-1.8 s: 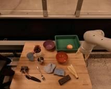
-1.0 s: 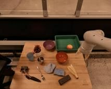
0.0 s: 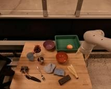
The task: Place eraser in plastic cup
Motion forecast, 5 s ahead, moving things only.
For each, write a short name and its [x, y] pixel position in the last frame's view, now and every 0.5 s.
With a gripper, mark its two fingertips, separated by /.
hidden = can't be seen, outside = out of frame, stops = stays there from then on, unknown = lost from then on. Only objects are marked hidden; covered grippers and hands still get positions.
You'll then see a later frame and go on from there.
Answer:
robot's right gripper: [77, 55]/[87, 59] [77, 55]/[87, 59] [73, 55]/[84, 59] [68, 60]/[78, 63] [67, 67]/[78, 70] [68, 69]/[78, 72] [67, 70]/[77, 73] [67, 72]/[78, 76] [66, 74]/[76, 78] [65, 76]/[75, 80] [65, 77]/[74, 80]

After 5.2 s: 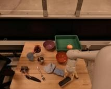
black eraser: [65, 82] [65, 82] [67, 76] [66, 69] [65, 62] [62, 59] [60, 57] [60, 56] [58, 53] [52, 51] [46, 50]
robot's right gripper: [67, 78]/[72, 80] [70, 78]/[70, 78] [72, 72]/[73, 73] [73, 63]/[74, 63] [71, 57]/[71, 57] [65, 52]/[65, 53] [65, 52]/[66, 53] [65, 51]/[66, 51] [63, 48]/[64, 49] [57, 46]/[58, 46] [50, 44]/[51, 44]

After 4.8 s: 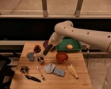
black eraser: [48, 50] [43, 49] [42, 49] [37, 48] [34, 48] [33, 48] [31, 47] [30, 48] [30, 48] [30, 48] [30, 49]
robot's right gripper: [53, 45]/[53, 45] [46, 44]/[47, 44] [46, 44]/[47, 44] [42, 42]/[43, 42] [38, 42]/[38, 42] [35, 42]/[36, 42] [34, 42]/[35, 41] [33, 42]/[34, 42] [33, 42]/[34, 42] [33, 42]/[34, 42] [32, 43]/[33, 43]

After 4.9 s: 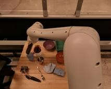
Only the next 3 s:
black eraser: [29, 49] [30, 50] [30, 51] [31, 50] [31, 50] [31, 50] [31, 52]
robot's right gripper: [33, 43]/[34, 43] [32, 44]/[33, 43] [33, 45]/[34, 45] [34, 45]/[35, 44] [31, 45]/[38, 44] [29, 45]/[41, 44] [29, 45]/[41, 44]

